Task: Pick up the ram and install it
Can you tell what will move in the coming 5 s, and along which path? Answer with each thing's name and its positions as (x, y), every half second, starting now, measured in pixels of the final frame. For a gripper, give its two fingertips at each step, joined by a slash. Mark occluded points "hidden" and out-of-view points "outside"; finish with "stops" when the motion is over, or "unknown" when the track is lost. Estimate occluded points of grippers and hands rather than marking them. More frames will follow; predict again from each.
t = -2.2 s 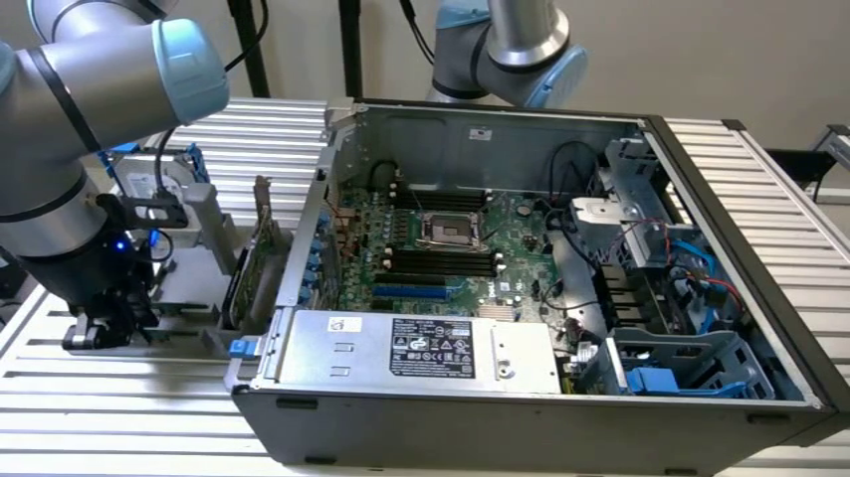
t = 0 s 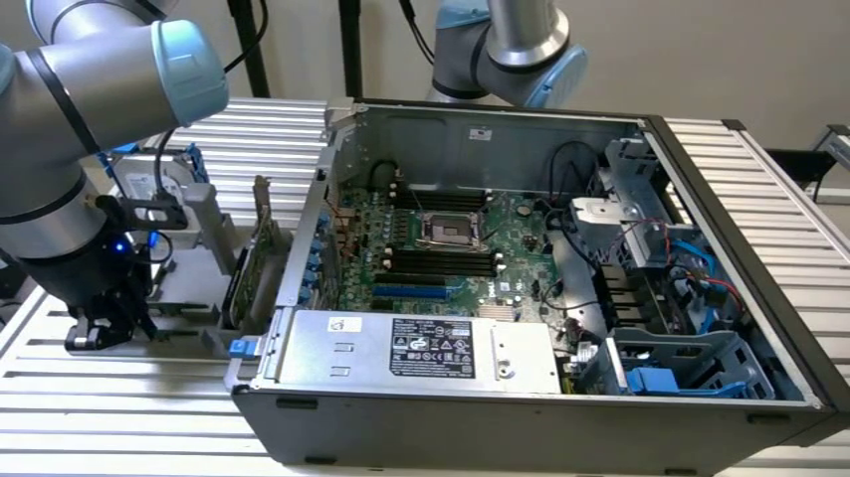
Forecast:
green RAM stick: (143, 334) (143, 334) (143, 332) (140, 329) (136, 324) (127, 313) (116, 300) (107, 288) (106, 277) (117, 262) (132, 246)
gripper: (144, 334)/(143, 337) (144, 334)/(143, 337) (144, 333)/(143, 335) (143, 330)/(142, 333) (140, 324)/(139, 327) (132, 313)/(130, 316) (122, 300)/(121, 303) (114, 287)/(113, 290) (114, 273)/(112, 276) (125, 257)/(123, 260) (141, 242)/(139, 245)

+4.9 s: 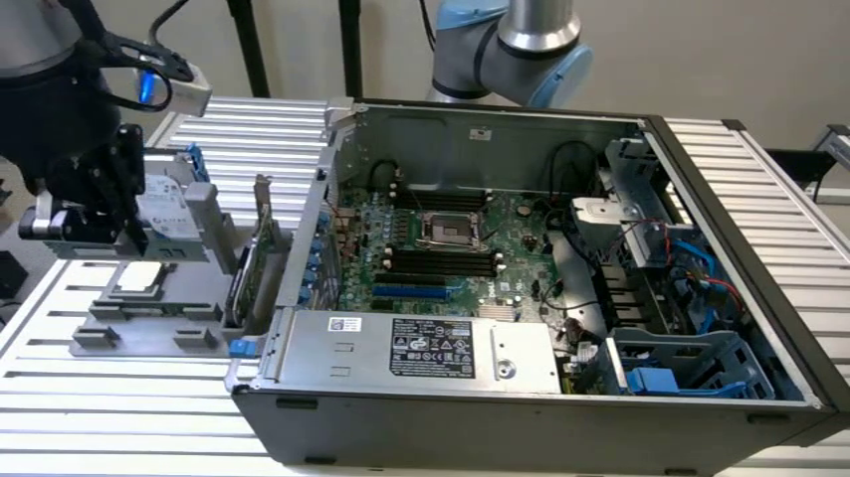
green RAM stick: (127, 249) (148, 236) (169, 223) (190, 209) (218, 208) (246, 206) (274, 205) (303, 204) (331, 204) (360, 205) (387, 207)
gripper: (137, 245)/(136, 248) (155, 229)/(154, 232) (176, 215)/(174, 218) (200, 206)/(199, 209) (228, 200)/(227, 203) (256, 199)/(255, 202) (284, 199)/(284, 202) (313, 199)/(312, 202) (340, 200)/(340, 203) (368, 201)/(367, 204) (395, 203)/(395, 206)

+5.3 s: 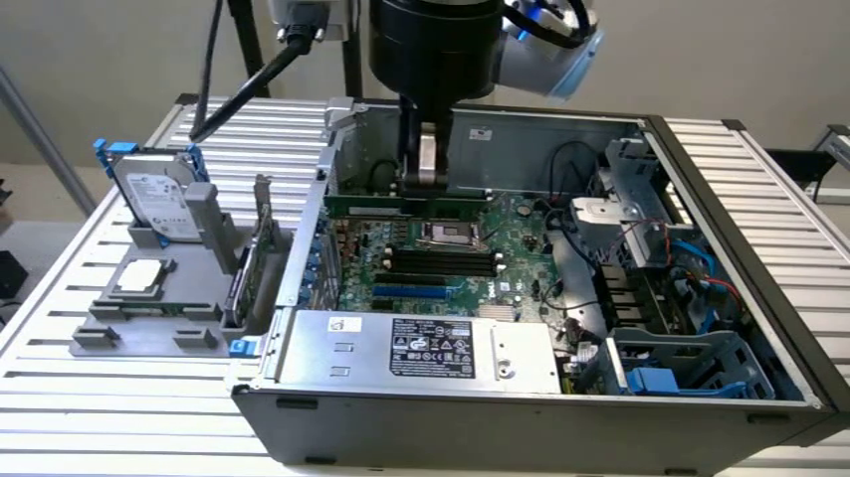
green RAM stick: (404, 208) (421, 200) (439, 193) (449, 187) (453, 184) (457, 180) stops
gripper: (411, 204)/(411, 207) (436, 201)/(436, 204) (451, 192)/(452, 194) (458, 179)/(458, 181) (461, 170)/(461, 172) (465, 172)/(466, 175) stops

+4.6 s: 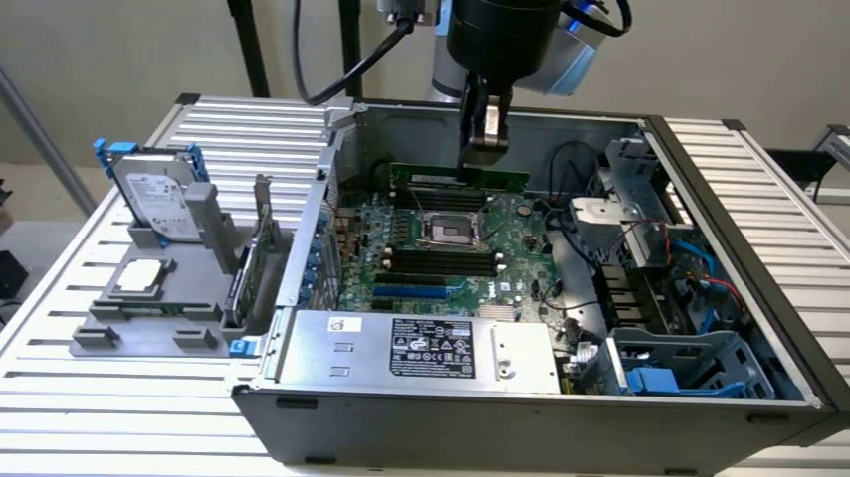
green RAM stick: (460, 178) (458, 178) (452, 179) (444, 182) (444, 188) (444, 194) (444, 200) (444, 205) (444, 212) (445, 218) (446, 224)
gripper: (467, 175)/(467, 177) (465, 176)/(465, 178) (461, 173)/(462, 175) (452, 177)/(452, 179) (444, 183)/(445, 186) (444, 190)/(444, 192) (446, 197)/(447, 199) (450, 203)/(450, 206) (452, 210)/(452, 212) (452, 216)/(452, 218) (452, 222)/(452, 224)

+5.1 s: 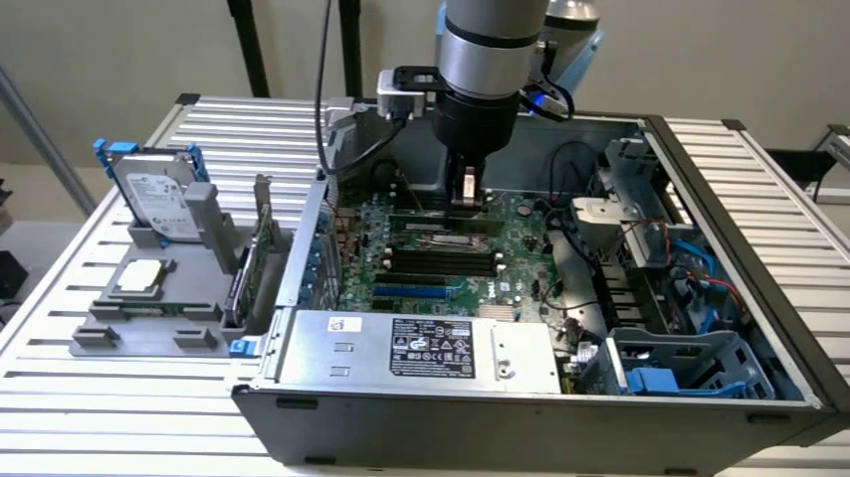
green RAM stick: (446, 225) (446, 229) (446, 235) (446, 238) (446, 241) (446, 244) (446, 247) (445, 249) (445, 252) stops
gripper: (452, 223)/(452, 225) (452, 227)/(452, 229) (452, 231)/(452, 233) (451, 235)/(451, 237) (451, 237)/(451, 239) (452, 241)/(452, 243) (451, 246)/(451, 248) (451, 248)/(451, 250) (450, 250)/(450, 252) stops

